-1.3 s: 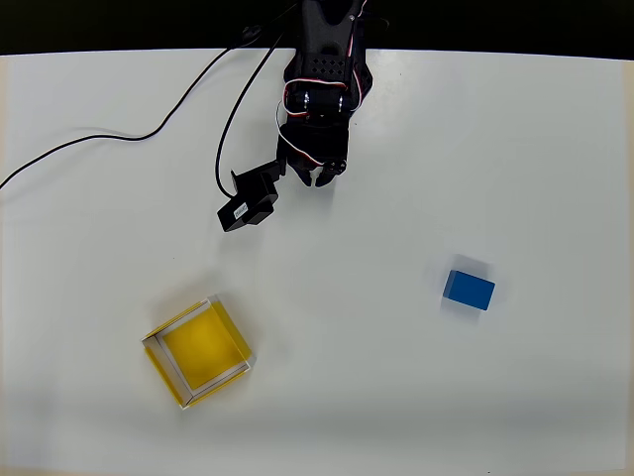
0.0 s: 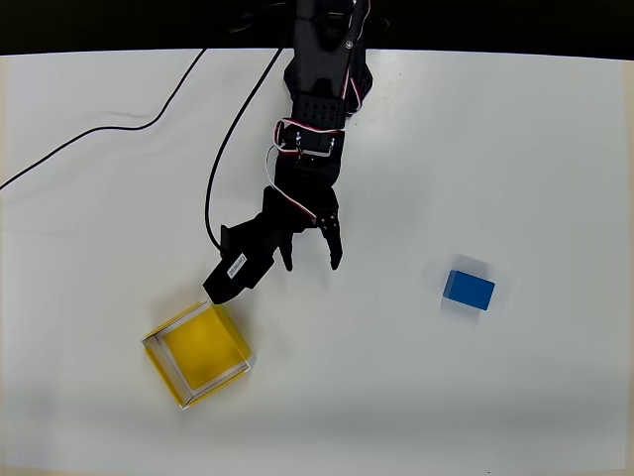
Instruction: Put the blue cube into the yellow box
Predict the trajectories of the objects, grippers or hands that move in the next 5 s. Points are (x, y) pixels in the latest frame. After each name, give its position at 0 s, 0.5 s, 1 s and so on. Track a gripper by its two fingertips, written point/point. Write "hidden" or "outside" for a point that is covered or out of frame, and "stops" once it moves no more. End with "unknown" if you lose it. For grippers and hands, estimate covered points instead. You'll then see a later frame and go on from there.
blue cube: (469, 290) (469, 290) hidden hidden hidden hidden (472, 303) (387, 317) (282, 333) (177, 350) (162, 356)
gripper: (292, 271)/(326, 271) (314, 331)/(374, 326) (385, 341)/(441, 305) (446, 328)/(493, 285) (461, 309)/(505, 269) (452, 308)/(491, 275) (453, 308)/(476, 290) (432, 320)/(452, 305) (340, 381)/(366, 370) (152, 367)/(183, 375) (131, 372)/(159, 382)

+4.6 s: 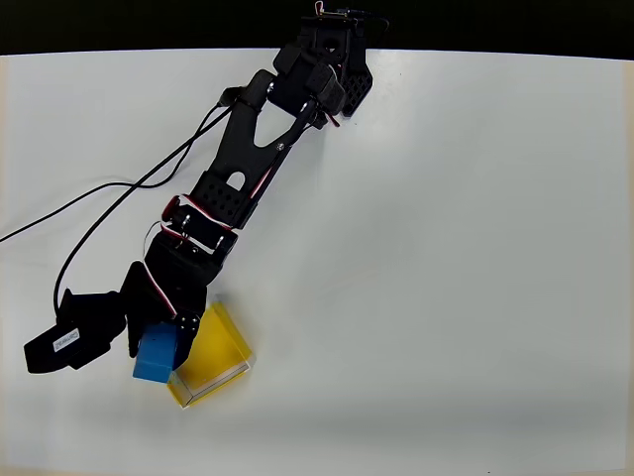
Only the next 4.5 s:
blue cube: (156, 353) (163, 356) (171, 360) (179, 363) (189, 342) (191, 337) stops
gripper: (134, 361)/(164, 371) (139, 377)/(167, 387) (163, 372)/(190, 381) (164, 364)/(190, 373) (175, 365)/(215, 379) (204, 381)/(231, 388) (293, 297)/(294, 297) (306, 234)/(306, 234) (310, 196)/(310, 196) (311, 184)/(311, 184)

